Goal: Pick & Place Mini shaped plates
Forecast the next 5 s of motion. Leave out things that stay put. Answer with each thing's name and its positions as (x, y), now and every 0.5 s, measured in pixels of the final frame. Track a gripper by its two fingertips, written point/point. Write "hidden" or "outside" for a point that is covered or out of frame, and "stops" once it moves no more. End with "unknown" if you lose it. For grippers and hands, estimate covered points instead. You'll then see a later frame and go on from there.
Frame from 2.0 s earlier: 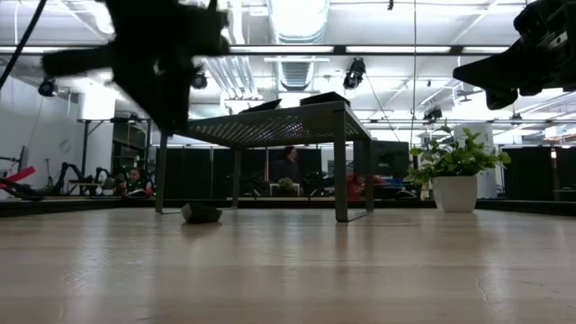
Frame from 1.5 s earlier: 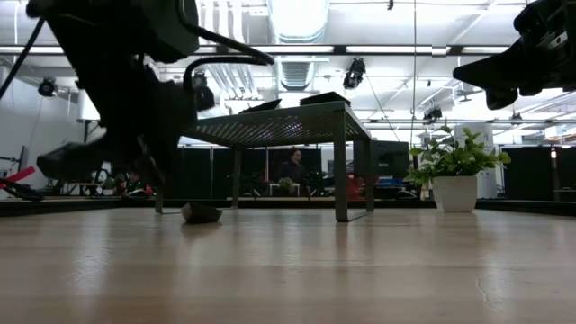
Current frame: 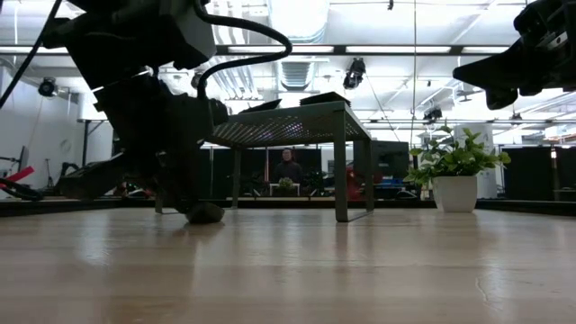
small black shaped plate: (204, 213) (206, 212) (203, 212) (203, 212) (205, 212) (210, 207) (219, 164) (235, 99) (249, 97) (256, 103) (259, 103)
robot's left gripper: (197, 199)/(188, 206) (202, 200)/(194, 207) (192, 211)/(184, 218) (202, 206)/(194, 214) (203, 204)/(196, 211) (203, 205)/(201, 206) (210, 171)/(210, 171) (228, 91)/(228, 91) (245, 91)/(245, 91) (252, 100)/(252, 100) (255, 102)/(255, 102)

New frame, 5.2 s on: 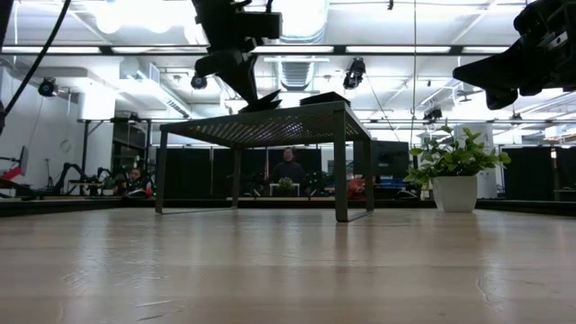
robot's left gripper: (255, 102)/(255, 102) (253, 103)/(253, 104) (249, 91)/(247, 95) (244, 61)/(244, 61) (181, 39)/(181, 39) (131, 39)/(131, 39) (115, 56)/(115, 56) (122, 71)/(122, 71) stops

